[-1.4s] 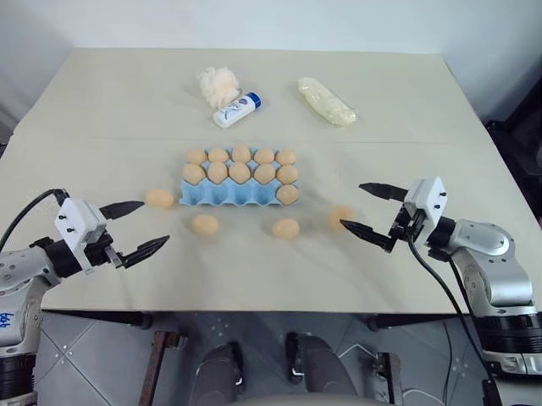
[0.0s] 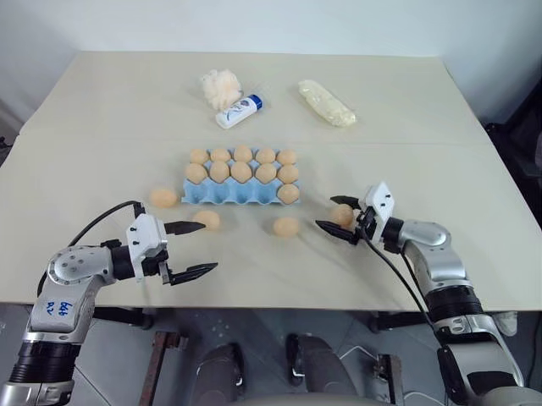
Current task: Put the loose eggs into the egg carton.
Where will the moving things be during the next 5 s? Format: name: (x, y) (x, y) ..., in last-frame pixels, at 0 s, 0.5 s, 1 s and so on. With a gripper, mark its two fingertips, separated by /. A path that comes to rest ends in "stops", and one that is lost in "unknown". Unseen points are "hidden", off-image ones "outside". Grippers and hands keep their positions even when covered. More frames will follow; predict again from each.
brown egg: (341, 216) (301, 194) (259, 174) (263, 188) (261, 190) (261, 191) (256, 190) hidden (253, 191) (259, 191) (264, 191)
brown egg: (286, 227) (282, 227) (279, 227) (286, 227) (283, 226) (283, 228) (262, 216) (234, 192) (229, 192) (235, 192) (240, 191)
brown egg: (207, 220) (202, 221) (199, 222) (205, 221) (203, 220) (202, 222) (197, 222) (195, 223) (195, 223) (201, 222) (208, 221)
brown egg: (163, 197) (159, 199) (155, 200) (162, 198) (161, 199) (159, 200) (154, 200) (151, 201) (150, 201) (156, 199) (163, 197)
left gripper: (206, 226)/(218, 264) (188, 220)/(205, 254) (174, 215)/(195, 246) (192, 212)/(211, 245) (198, 212)/(215, 247) (189, 224)/(207, 257) (156, 224)/(181, 252) (158, 226)/(183, 252) (119, 235)/(153, 255) (158, 225)/(190, 243) (192, 215)/(219, 228)
right gripper: (330, 198)/(315, 221) (288, 179)/(277, 197) (246, 157)/(234, 179) (324, 177)/(306, 211) (336, 205)/(324, 242) (281, 213)/(274, 246) (239, 203)/(233, 226) (213, 171)/(203, 200) (269, 183)/(263, 221) (299, 199)/(296, 240) (300, 209)/(295, 250)

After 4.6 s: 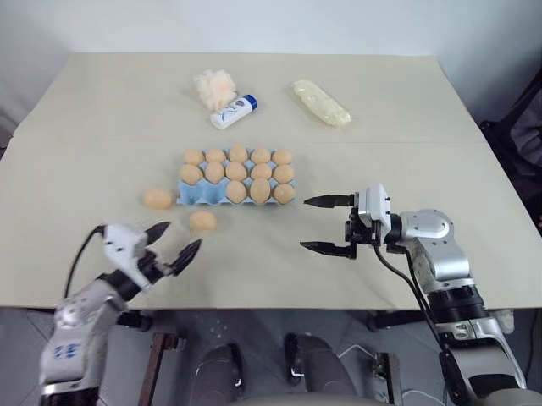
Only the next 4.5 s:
brown egg: (202, 222) (209, 221) (221, 188) (222, 179) (221, 190) (224, 190) (221, 190) stops
brown egg: (158, 199) (165, 197) (167, 196) (166, 196) (166, 196) (168, 195) (167, 196) (178, 192) (189, 189) (194, 189)
left gripper: (170, 222)/(202, 239) (198, 213)/(223, 225) (211, 180)/(237, 190) (200, 171)/(229, 184) (139, 197)/(177, 213) (110, 214)/(148, 222) (148, 177)/(181, 186) (164, 172)/(195, 183) (179, 167)/(209, 180) (183, 166)/(212, 182)
right gripper: (303, 202)/(300, 244) (300, 211)/(294, 251) (301, 209)/(292, 247) (307, 203)/(294, 240) (305, 205)/(293, 241) (297, 206)/(287, 243) stops

